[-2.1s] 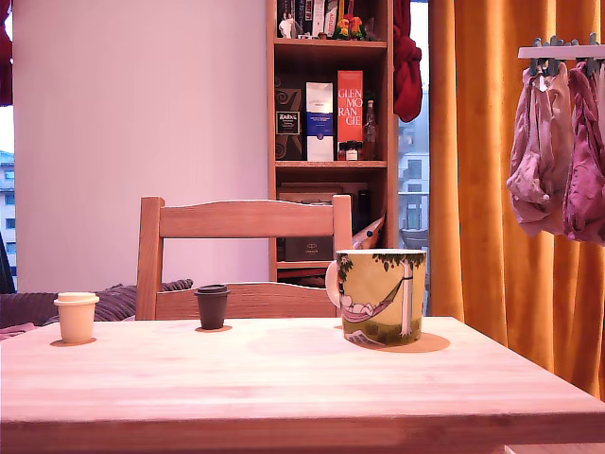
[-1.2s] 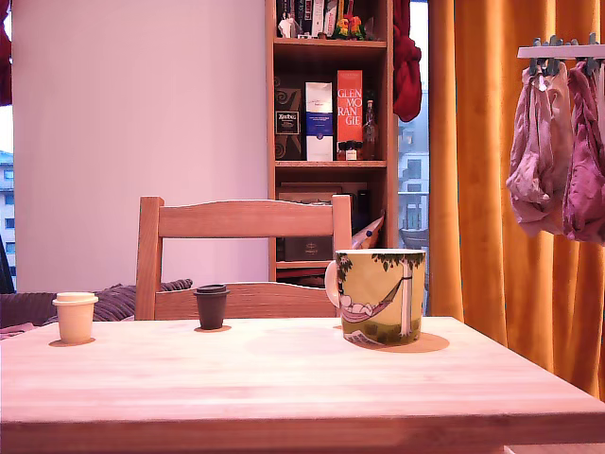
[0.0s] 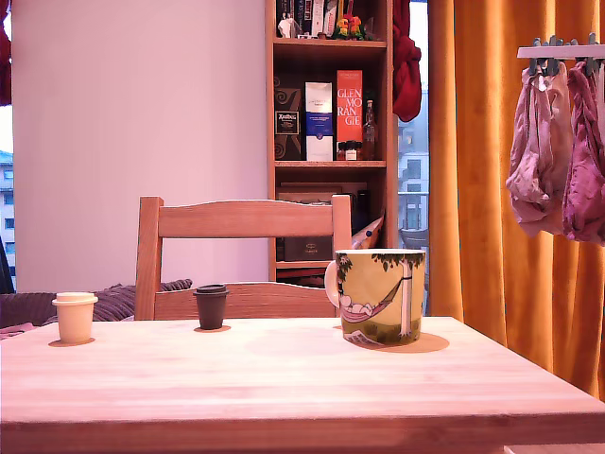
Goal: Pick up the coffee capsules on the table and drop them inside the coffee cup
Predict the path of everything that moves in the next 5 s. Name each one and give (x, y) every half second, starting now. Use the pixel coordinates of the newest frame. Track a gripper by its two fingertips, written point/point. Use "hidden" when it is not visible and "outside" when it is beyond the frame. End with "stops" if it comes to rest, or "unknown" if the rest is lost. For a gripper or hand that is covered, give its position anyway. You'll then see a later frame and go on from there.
cream coffee capsule: (76, 317) (76, 317) (76, 317) (76, 317) (76, 317) (76, 317) hidden hidden (88, 309) (95, 244) (119, 169)
gripper: outside outside outside/(15, 256) outside/(41, 284) (14, 321)/(59, 320) (66, 322)/(106, 323) (77, 321)/(113, 321) (85, 330)/(103, 331) (97, 326)/(114, 326) (104, 263)/(120, 261) (131, 187)/(143, 182)

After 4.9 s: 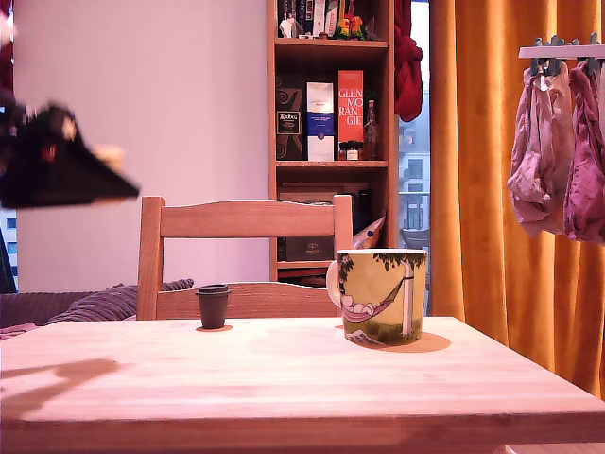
cream coffee capsule: (104, 174) (177, 149) (183, 149) (190, 141) (216, 114) (286, 125) (361, 126) (381, 160) (381, 180) (381, 200) (381, 216)
gripper: (119, 199)/(133, 194) (196, 173)/(206, 164) (211, 172)/(222, 163) (208, 174)/(219, 165) (238, 105)/(250, 94) (311, 144)/(325, 135) (377, 142)/(392, 134) (398, 175)/(414, 168) (393, 230)/(410, 223) (396, 234)/(412, 228) (395, 242)/(412, 236)

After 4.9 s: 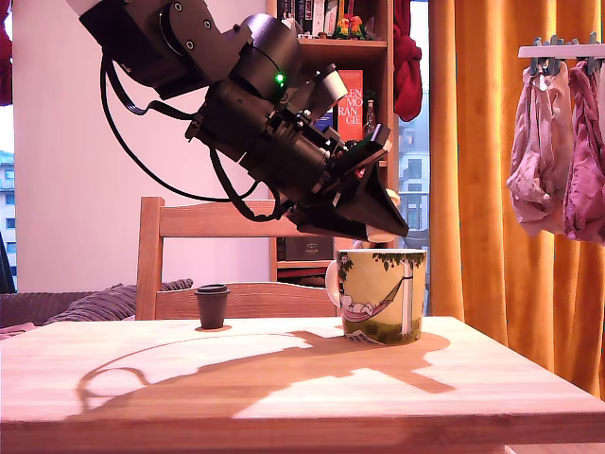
gripper: (395, 240)/(412, 234) (382, 256)/(421, 241) (390, 253)/(419, 242) (372, 190)/(372, 190) (325, 177)/(326, 177) (221, 198)/(221, 198) (162, 258)/(162, 258) (129, 286)/(129, 286) (114, 278)/(114, 278) (137, 252)/(158, 250) (158, 247)/(194, 245)

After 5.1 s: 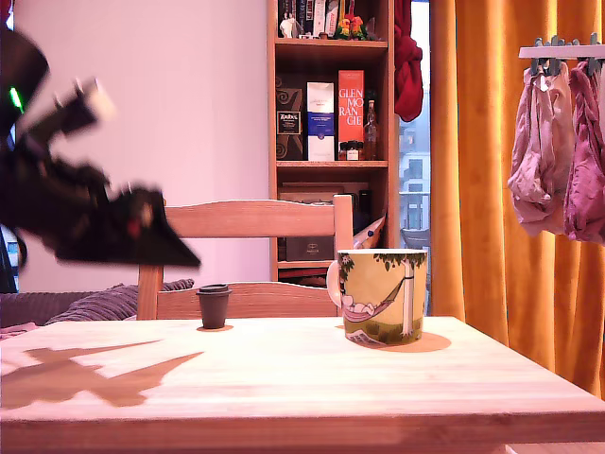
black coffee capsule: (212, 306) (212, 306) (212, 306) (212, 306) (212, 306) (212, 306) (212, 306) (210, 292) (203, 223) (205, 171) (262, 139)
gripper: (162, 263)/(198, 263) (175, 301)/(210, 305) (195, 294)/(230, 299) (207, 298)/(241, 303) (212, 299)/(245, 303) (210, 305)/(243, 309) (210, 323)/(229, 325) (214, 321)/(227, 322) (207, 243)/(220, 240) (202, 187)/(215, 181) (285, 137)/(299, 128)

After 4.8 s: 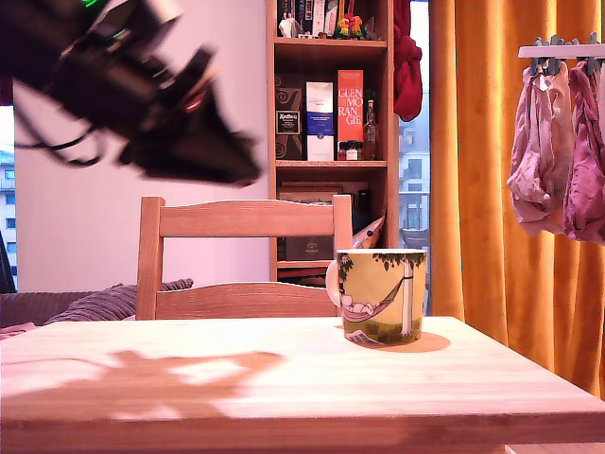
black coffee capsule: (237, 159) (299, 110) (351, 100) (377, 165) (382, 216) hidden hidden hidden hidden hidden hidden
gripper: (244, 182)/(257, 174) (324, 74)/(339, 62) (366, 127)/(382, 117) (390, 204)/(407, 197) (388, 238)/(405, 233) (388, 238)/(405, 233) (379, 247)/(421, 233) (377, 250)/(423, 234) (378, 157)/(388, 153) (345, 144)/(345, 144) (231, 76)/(232, 75)

